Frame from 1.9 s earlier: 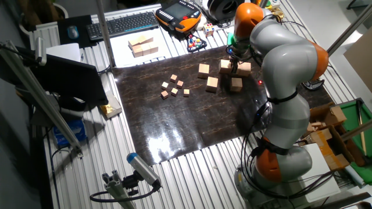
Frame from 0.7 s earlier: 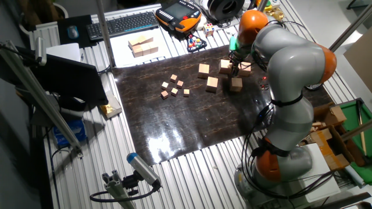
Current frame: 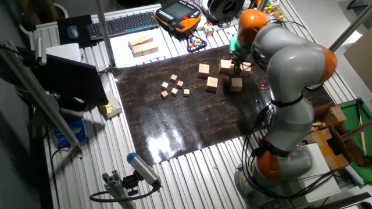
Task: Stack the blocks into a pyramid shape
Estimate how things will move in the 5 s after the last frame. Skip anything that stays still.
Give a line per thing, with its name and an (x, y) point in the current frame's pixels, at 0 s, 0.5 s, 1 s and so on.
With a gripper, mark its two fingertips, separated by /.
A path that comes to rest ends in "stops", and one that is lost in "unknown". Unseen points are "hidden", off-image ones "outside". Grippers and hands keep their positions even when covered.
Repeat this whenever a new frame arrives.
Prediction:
large wooden cube: (236, 85) (236, 85) (236, 85) (236, 85) (235, 85) (236, 83) (239, 75) (241, 70) (242, 67) stops
gripper: (232, 63)/(232, 76) (236, 70)/(236, 83) (235, 74)/(236, 87) (235, 76)/(235, 88) (234, 77)/(235, 89) (234, 77)/(235, 86) (237, 70)/(237, 79) (239, 64)/(239, 73) stops

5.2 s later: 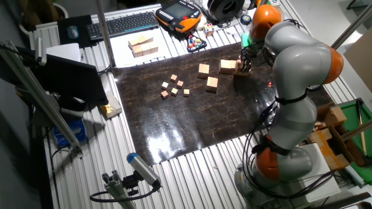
gripper: (240, 61)/(240, 70) (241, 58)/(241, 67) (241, 58)/(241, 66) (240, 57)/(241, 66) (241, 57)/(241, 66) (241, 57)/(241, 66) (241, 57)/(241, 66) (241, 57)/(241, 66) (241, 57)/(241, 66) (241, 56)/(241, 66) (243, 54)/(242, 66)

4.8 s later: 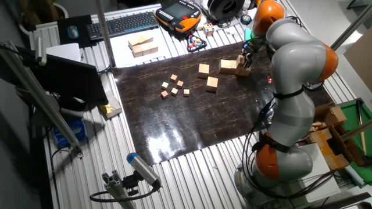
gripper: (242, 55)/(242, 67) (243, 54)/(242, 66) (240, 55)/(239, 68) (236, 59)/(236, 72) (232, 61)/(235, 74) (229, 65)/(232, 77) (226, 68)/(230, 79) (226, 72)/(229, 77) (227, 75)/(228, 75) (223, 75)/(223, 75) (219, 77)/(219, 77)

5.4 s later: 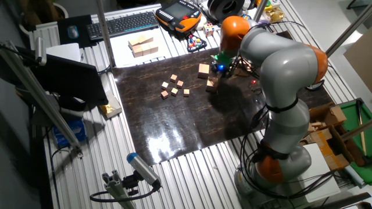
large wooden cube: (212, 84) (212, 84) (212, 84) (212, 84) (212, 84) (212, 85) (213, 83) (219, 76) (225, 68) (227, 66) (228, 64)
gripper: (216, 76)/(219, 78) (210, 77)/(219, 80) (206, 78)/(220, 81) (204, 79)/(219, 82) (204, 80)/(218, 83) (203, 81)/(217, 84) (206, 82)/(216, 84) (211, 76)/(221, 79) (218, 66)/(228, 71) (221, 62)/(229, 69) (222, 60)/(230, 67)

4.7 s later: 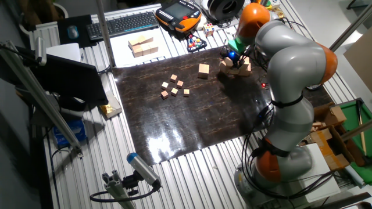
gripper: (222, 61)/(230, 68) (223, 60)/(230, 67) (226, 59)/(231, 68) (227, 59)/(231, 68) (228, 58)/(230, 68) (229, 59)/(229, 68) stops

